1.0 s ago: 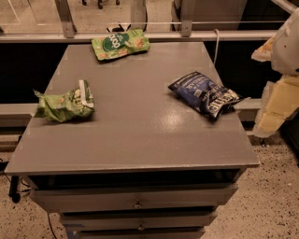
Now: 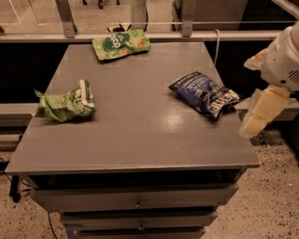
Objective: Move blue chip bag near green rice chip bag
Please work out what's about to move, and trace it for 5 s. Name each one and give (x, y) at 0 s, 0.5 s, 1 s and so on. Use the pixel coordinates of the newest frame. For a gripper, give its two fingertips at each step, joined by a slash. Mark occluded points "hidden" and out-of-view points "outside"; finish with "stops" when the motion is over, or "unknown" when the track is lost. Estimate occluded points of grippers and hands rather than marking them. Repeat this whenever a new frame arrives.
blue chip bag: (205, 95) (205, 95) (205, 95) (205, 92) (202, 84) (201, 80) (201, 75) (201, 70) (202, 66) (191, 54) (179, 45)
robot gripper with yellow fingers: (244, 134)/(245, 64) (221, 121)/(229, 63) (206, 112)/(219, 64) (200, 111)/(211, 74) (197, 100)/(206, 77) (199, 86)/(203, 74) (200, 77)/(203, 69) (200, 72)/(204, 63) (201, 68)/(204, 59) (191, 57)/(194, 48) (178, 48)/(181, 41)

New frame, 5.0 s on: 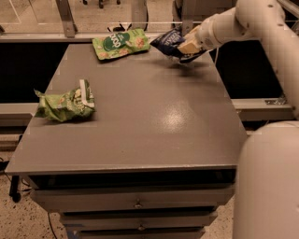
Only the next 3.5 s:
blue chip bag: (179, 45) (170, 36) (164, 33) (160, 37) (160, 49) stops
robot gripper with yellow fingers: (178, 48)/(181, 41) (171, 38)/(174, 31) (165, 35)/(168, 28) (161, 37)/(165, 27) (158, 43)/(166, 26) (160, 52)/(177, 14) (176, 55)/(194, 15) (189, 57)/(207, 19)

